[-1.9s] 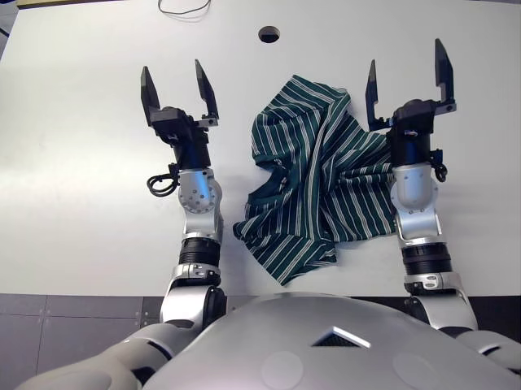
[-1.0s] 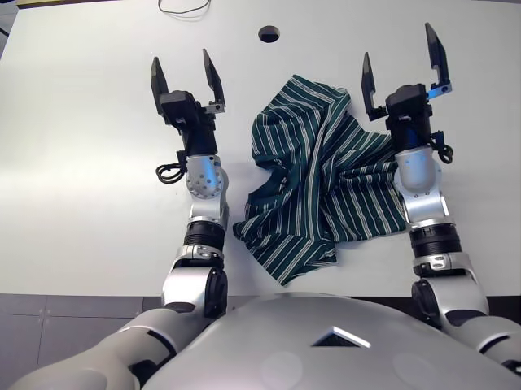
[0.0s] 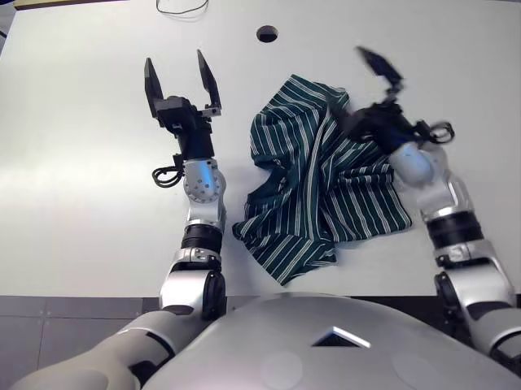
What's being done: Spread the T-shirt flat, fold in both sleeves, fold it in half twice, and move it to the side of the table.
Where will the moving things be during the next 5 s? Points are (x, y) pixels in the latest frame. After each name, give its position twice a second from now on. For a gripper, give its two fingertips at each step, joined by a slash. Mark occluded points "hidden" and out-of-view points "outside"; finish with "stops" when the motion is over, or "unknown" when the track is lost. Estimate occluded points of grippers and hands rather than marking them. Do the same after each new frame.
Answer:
green striped T-shirt: (316, 180) (314, 178) (331, 155) (348, 132) (347, 136) (329, 162) (323, 168) (319, 165) (316, 163) stops
left gripper: (148, 58)/(198, 50) (153, 40)/(206, 33) (153, 24)/(209, 32) (154, 7)/(212, 31) (184, 8)/(233, 40) (207, 2)/(246, 41) (242, 44)/(252, 85) (245, 48)/(245, 89) (238, 23)/(239, 67) (150, 69)/(177, 105) (203, 119)/(203, 149)
right gripper: (330, 101)/(357, 47) (285, 124)/(278, 91) (330, 87)/(350, 46) (374, 50)/(422, 2) (351, 174)/(353, 140) (285, 221)/(267, 198) (269, 196)/(265, 145) (297, 147)/(312, 87) (326, 102)/(357, 40) (387, 54)/(444, 0) (423, 46)/(484, 0)

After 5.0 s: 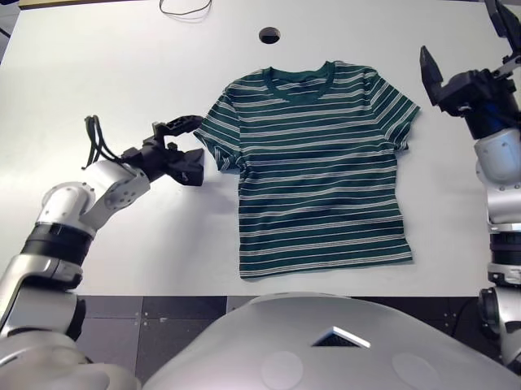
left gripper: (203, 119)/(203, 149) (208, 102)/(207, 135) (210, 123)/(210, 132) (208, 121)/(208, 127) (228, 101)/(230, 106) (258, 102)/(264, 119) (261, 78)/(271, 106) (233, 42)/(249, 76) (226, 40)/(246, 74) (222, 35)/(245, 69) (215, 33)/(239, 67)
right gripper: (423, 46)/(484, 0) (416, 59)/(473, 9) (413, 61)/(470, 11) (410, 71)/(466, 24) (413, 76)/(466, 33) (437, 91)/(479, 51) (440, 108)/(464, 71) (418, 120)/(424, 82) (405, 112)/(411, 85) (400, 103)/(401, 94) (402, 94)/(405, 89)

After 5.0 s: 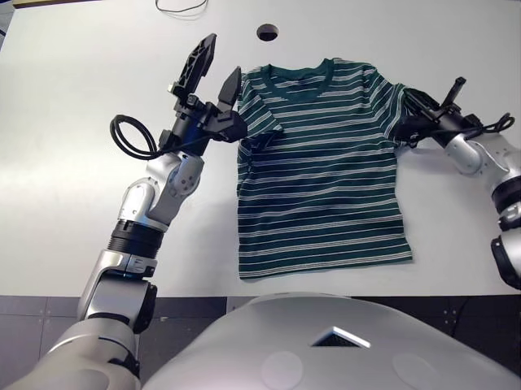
green striped T-shirt: (321, 167) (318, 170) (317, 171) (317, 173) (315, 174) (314, 174) (313, 174) (313, 151) (313, 124) (313, 113) (311, 114)
left gripper: (215, 33)/(239, 67) (214, 42)/(237, 74) (213, 48)/(237, 79) (213, 173)/(224, 202) (247, 214)/(243, 244) (253, 240)/(247, 262) (253, 257)/(251, 264) (243, 178)/(244, 182) (233, 97)/(236, 101) (229, 77)/(232, 82) (195, 51)/(217, 73)
right gripper: (402, 94)/(405, 89) (357, 88)/(359, 83) (322, 119)/(331, 106) (423, 151)/(447, 117) (397, 231)/(399, 204) (381, 249)/(376, 228) (377, 258)/(375, 250) (377, 167)/(378, 162) (373, 74)/(376, 70) (374, 59)/(378, 55) (366, 62)/(388, 30)

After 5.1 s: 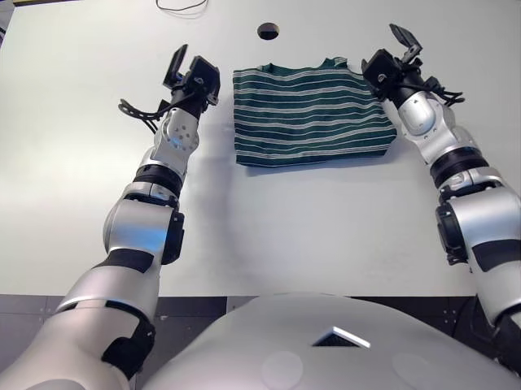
green striped T-shirt: (311, 115) (302, 119) (287, 163) (283, 182) (291, 165) (296, 155) (296, 155) (296, 155) (297, 156) (296, 158) (297, 170)
left gripper: (186, 45)/(213, 71) (143, 59)/(191, 75) (100, 66)/(158, 75) (92, 62)/(151, 74) (109, 54)/(167, 72) (137, 73)/(188, 108) (218, 157)/(223, 192) (247, 171)/(243, 206) (259, 189)/(252, 207) (253, 189)/(251, 193) (257, 204)/(255, 207)
right gripper: (364, 63)/(390, 24) (356, 125)/(363, 91) (290, 203)/(278, 179) (268, 203)/(255, 180) (300, 145)/(297, 115) (320, 67)/(353, 16) (375, 191)/(385, 159) (345, 203)/(342, 176) (335, 195)/(328, 173) (331, 195)/(328, 191) (338, 191)/(334, 186)

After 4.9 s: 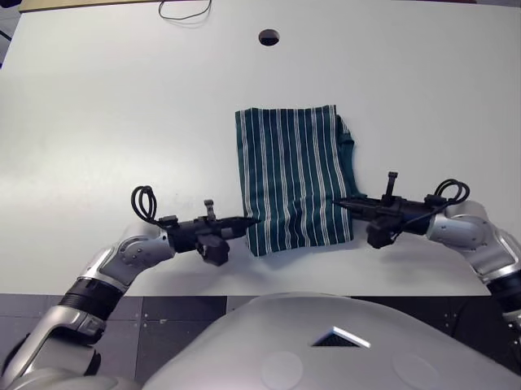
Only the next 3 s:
green striped T-shirt: (296, 179) (299, 134) (306, 121) (312, 111) (313, 113) (333, 96) (484, 126)
left gripper: (260, 220)/(256, 223) (247, 138)/(248, 143) (250, 110)/(257, 127) (247, 51)/(267, 85) (182, 22)/(217, 46) (137, 28)/(184, 37) (135, 49)/(182, 52)
right gripper: (337, 206)/(333, 202) (342, 128)/(339, 123) (347, 115)/(346, 104) (346, 91)/(357, 65) (323, 61)/(342, 32) (329, 87)/(349, 71) outside

